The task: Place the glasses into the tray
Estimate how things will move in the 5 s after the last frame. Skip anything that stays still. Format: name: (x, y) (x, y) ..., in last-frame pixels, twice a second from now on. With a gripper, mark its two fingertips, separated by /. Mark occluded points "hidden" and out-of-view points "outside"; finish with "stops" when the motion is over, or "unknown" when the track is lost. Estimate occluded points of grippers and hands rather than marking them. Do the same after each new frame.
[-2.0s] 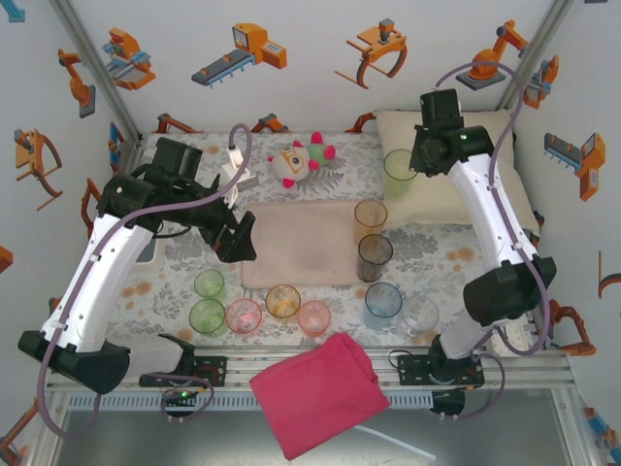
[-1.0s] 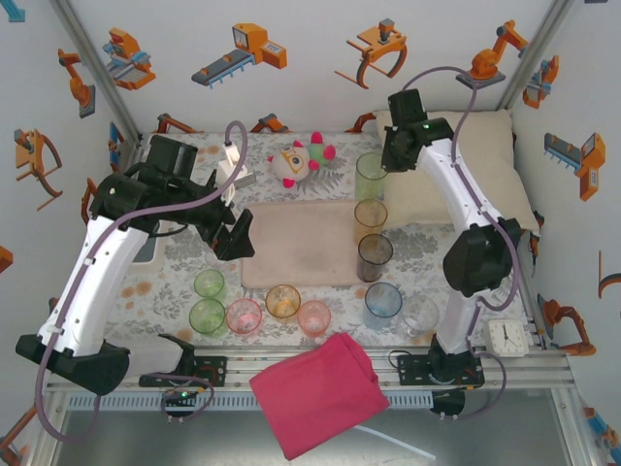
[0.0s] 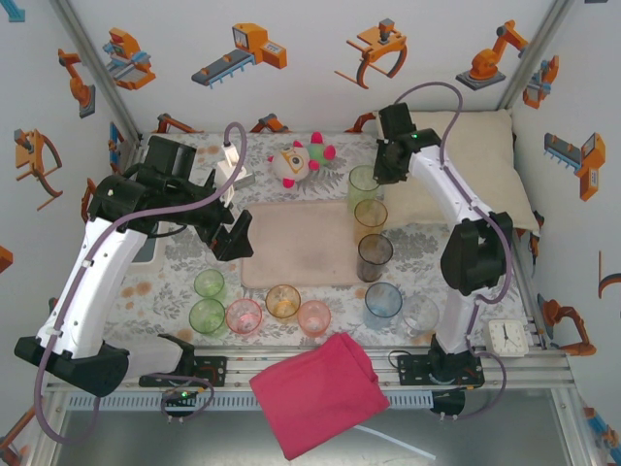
robot's left gripper: (239, 208)/(258, 237) (238, 209)/(257, 238) (238, 209)/(257, 238) (237, 209)/(257, 238) (237, 209)/(257, 238) (237, 209)/(257, 238) (237, 209)/(257, 238) (235, 210)/(254, 240) (231, 219)/(249, 251) (234, 225)/(251, 256) (237, 221)/(255, 251)
robot's right gripper: (385, 168)/(385, 168) (384, 173)/(384, 173) (384, 174)/(384, 174) (383, 173)/(383, 173) (380, 173)/(384, 174) (378, 173)/(385, 174) (378, 160)/(386, 161) (403, 161)/(414, 163) (436, 220)/(448, 224) (447, 266)/(460, 271) (447, 286)/(460, 291)

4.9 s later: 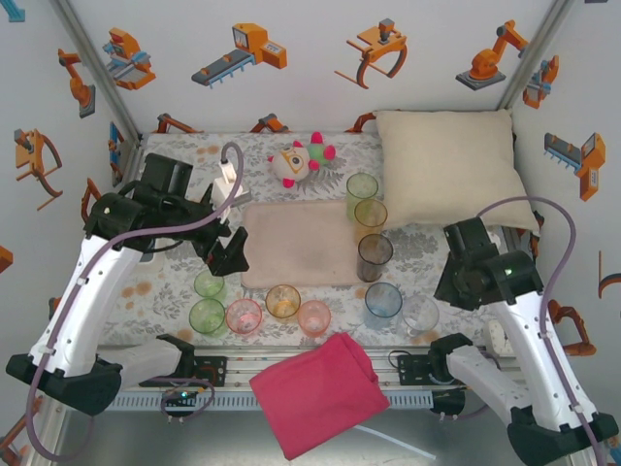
tall clear glass: (418, 317) (418, 317) (418, 317) (418, 316) (418, 313) (420, 310) (422, 307) (428, 298) (435, 279) (441, 256) (436, 232)
robot's right gripper: (448, 281)/(461, 286) (444, 289)/(457, 295) (440, 296)/(453, 301) (441, 298)/(450, 301) (441, 298)/(448, 301) (445, 298)/(448, 299) (449, 298)/(449, 298) (459, 290)/(459, 290) (464, 276)/(464, 276) (470, 248)/(470, 248) (467, 218)/(467, 218)

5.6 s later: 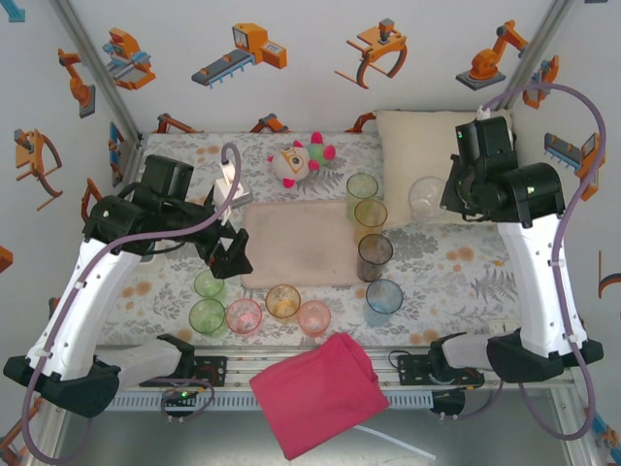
tall clear glass: (429, 199) (415, 193) (380, 194) (362, 209) (346, 226) (330, 242) (331, 248) (332, 254) (334, 259) stops
robot's left gripper: (241, 223)/(258, 254) (243, 222)/(259, 252) (242, 222)/(260, 250) (233, 217)/(254, 243) stops
robot's right gripper: (459, 185)/(459, 185) (446, 177)/(446, 177) (408, 173)/(408, 173) (366, 190)/(366, 190) (354, 211)/(354, 211) (351, 222)/(351, 222) (352, 231)/(352, 231) (353, 235)/(353, 235) (354, 240)/(354, 240) stops

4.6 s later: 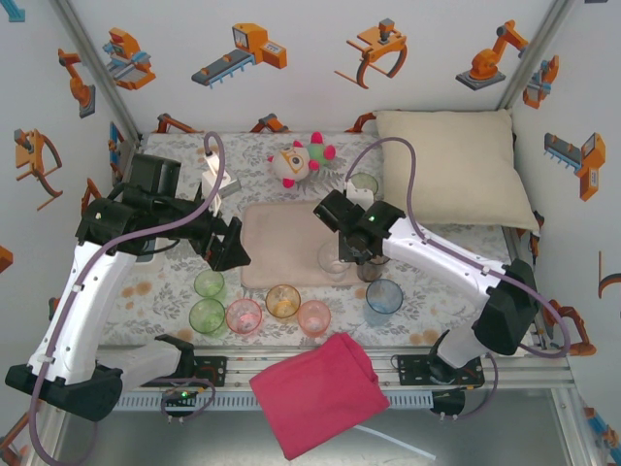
robot's right gripper: (356, 241)/(356, 241) (355, 240)/(356, 241) (354, 240)/(358, 241) (352, 241)/(357, 241) (352, 241)/(356, 241) (349, 238)/(356, 238) (352, 239)/(359, 239) (351, 234)/(359, 235) (370, 225)/(380, 226) (413, 259)/(427, 262) (419, 279)/(433, 282)

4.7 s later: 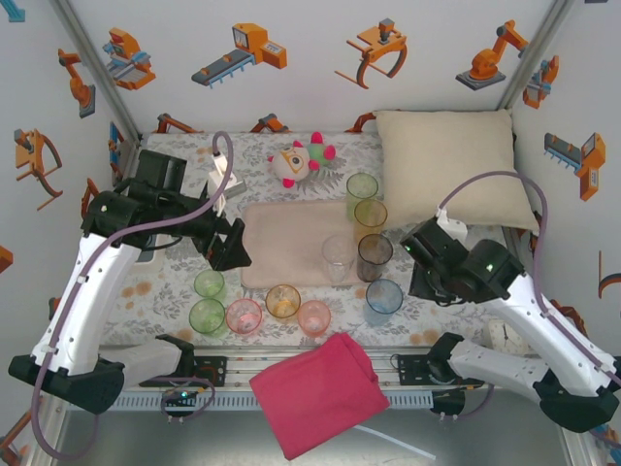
tall blue glass: (383, 302) (383, 302) (383, 302) (383, 302) (383, 302) (383, 302) (383, 302) (384, 302) (385, 301) (386, 296) (390, 290)
robot's right gripper: (420, 272)/(434, 275) (419, 280)/(433, 283) (410, 280)/(424, 283) (401, 279)/(415, 282) (401, 282)/(415, 285) (400, 282)/(413, 285) (404, 286)/(413, 288) (408, 287)/(412, 288) (412, 288)/(412, 288) (413, 282)/(413, 282) (419, 276)/(419, 276)

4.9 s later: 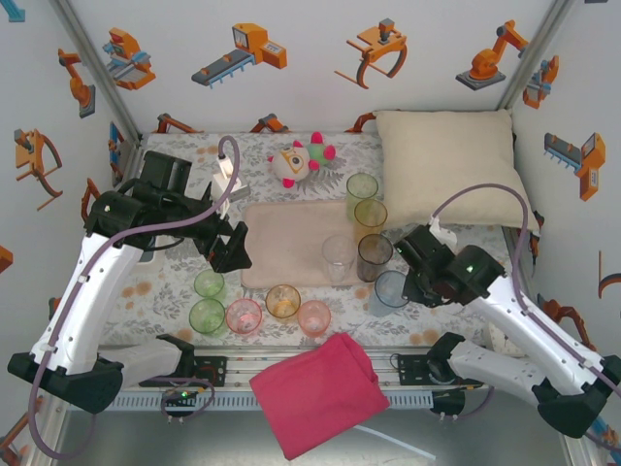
tall blue glass: (389, 293) (393, 278) (392, 258) (377, 240) (358, 221) (340, 202) (337, 204) (334, 206) (333, 214) (332, 218) (332, 221)
robot's right gripper: (417, 280)/(417, 280) (422, 263)/(422, 263) (422, 241)/(422, 241) (409, 209)/(409, 209) (379, 187)/(379, 187) (363, 181)/(363, 181) (357, 181)/(357, 181) (355, 185)/(355, 185) (353, 193)/(353, 193) (351, 199)/(351, 199) (351, 201)/(351, 201)

